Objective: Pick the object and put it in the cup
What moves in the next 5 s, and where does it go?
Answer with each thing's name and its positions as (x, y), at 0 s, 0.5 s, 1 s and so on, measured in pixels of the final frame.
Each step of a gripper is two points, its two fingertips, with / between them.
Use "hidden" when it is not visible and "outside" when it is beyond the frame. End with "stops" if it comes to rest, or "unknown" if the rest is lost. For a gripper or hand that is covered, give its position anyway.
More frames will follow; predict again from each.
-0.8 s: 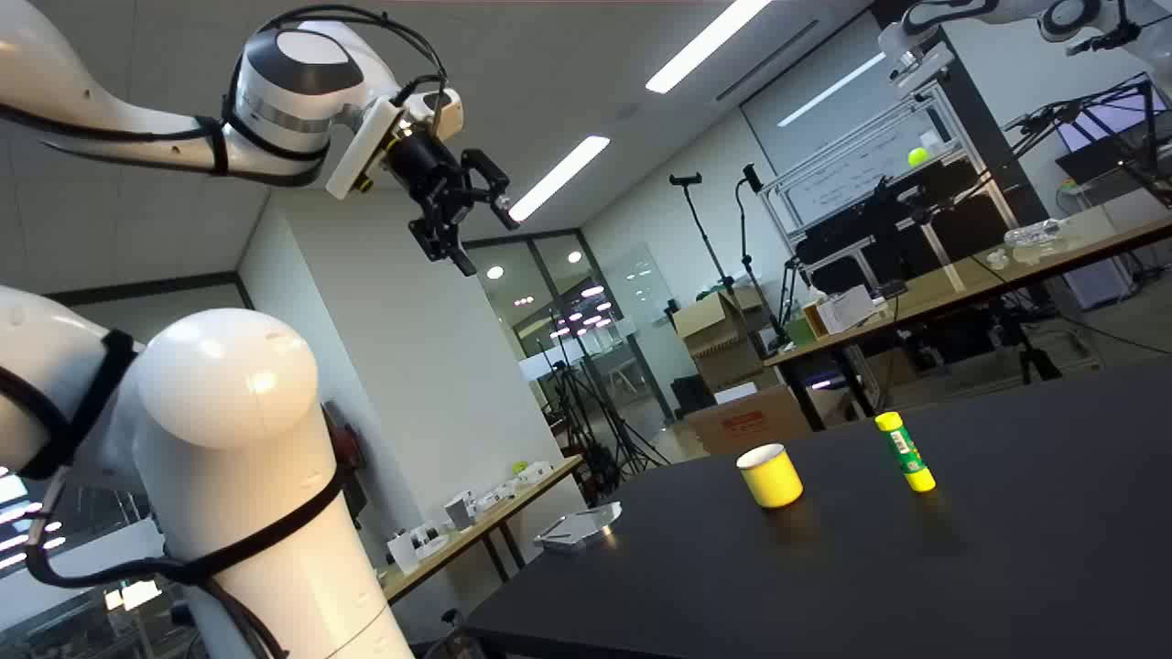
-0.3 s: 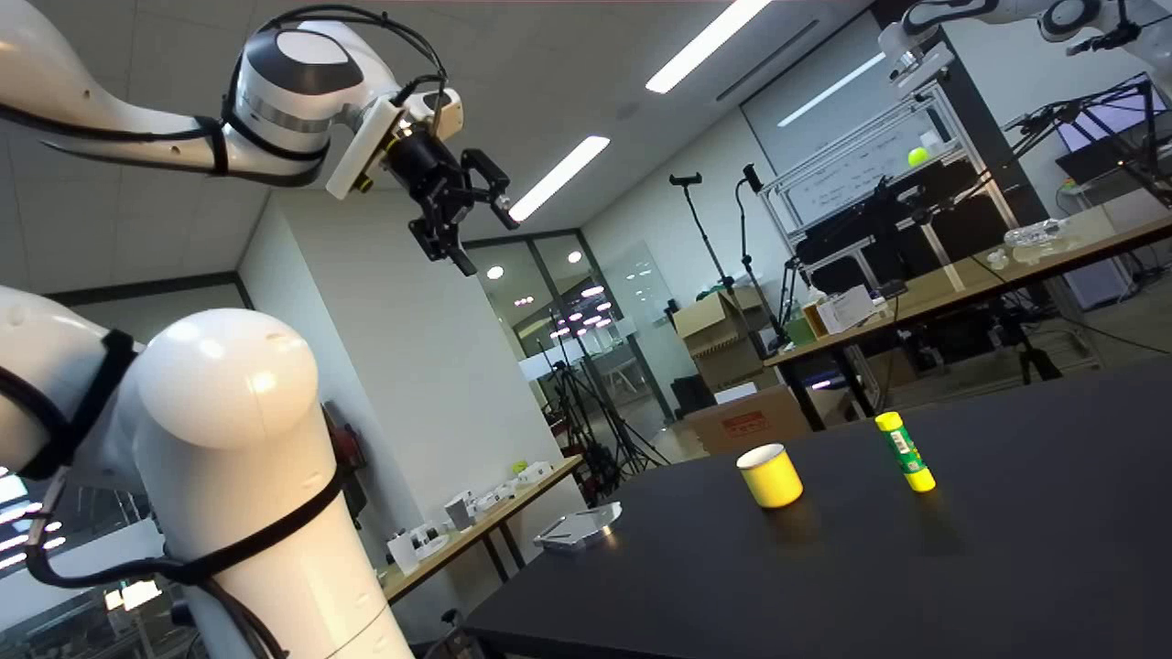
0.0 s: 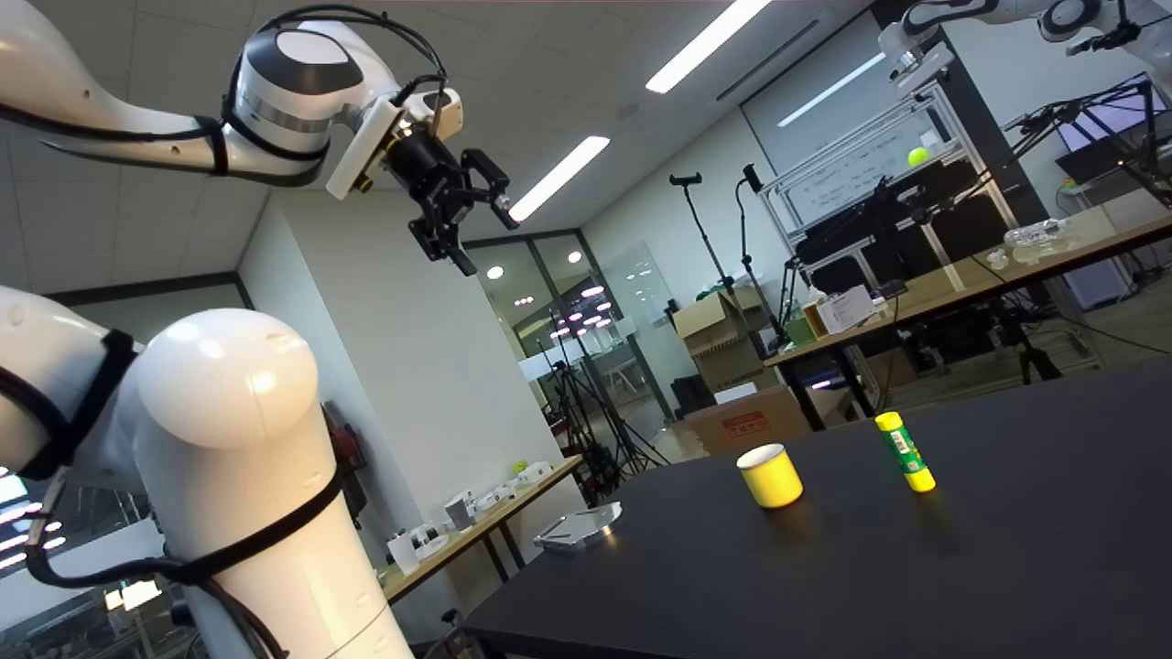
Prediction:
gripper: (514, 227)/(475, 270) (583, 219)/(540, 260) (696, 237)/(645, 269) (773, 218)/(725, 247) (785, 214)/(737, 243) (810, 213)/(762, 240) (846, 317)/(795, 335) (887, 369)/(832, 382) (905, 397)/(848, 407) (915, 411)/(859, 419) (917, 433)/(877, 438)

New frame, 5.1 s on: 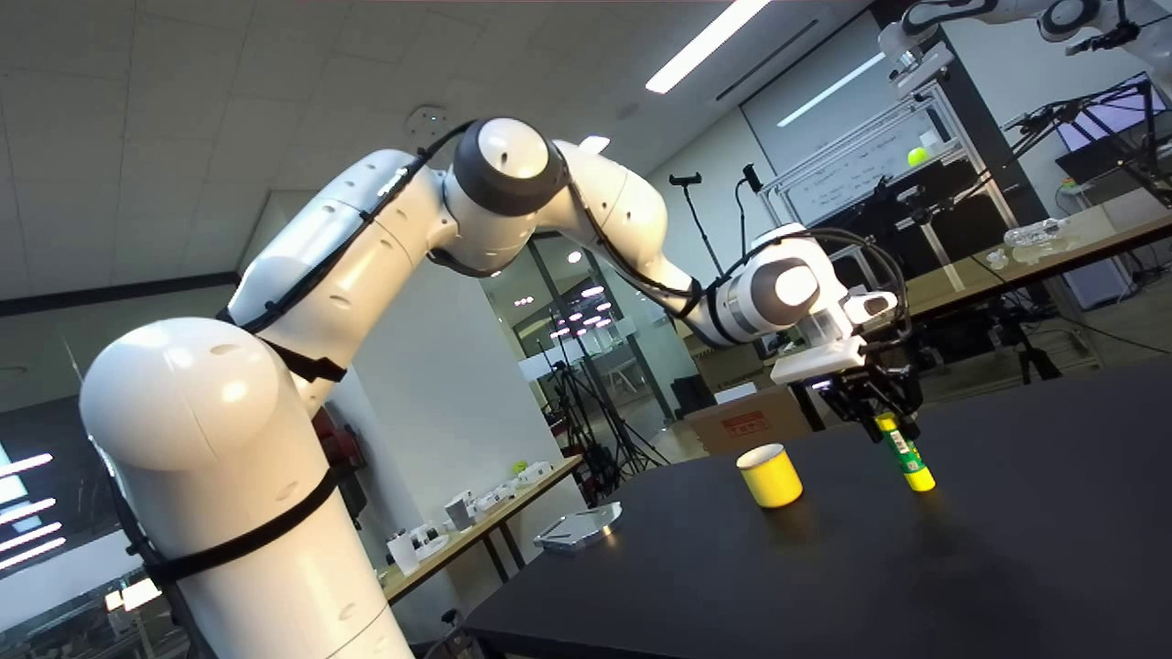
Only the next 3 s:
yellow and green glue stick: (905, 452) (855, 395) (787, 355) (714, 364) (715, 405) (737, 435) (751, 458)
gripper: (915, 434)/(880, 438) (889, 407)/(869, 409) (791, 318)/(775, 324) (709, 350)/(695, 355) (720, 389)/(705, 394) (740, 418)/(725, 423) (753, 438)/(737, 443)

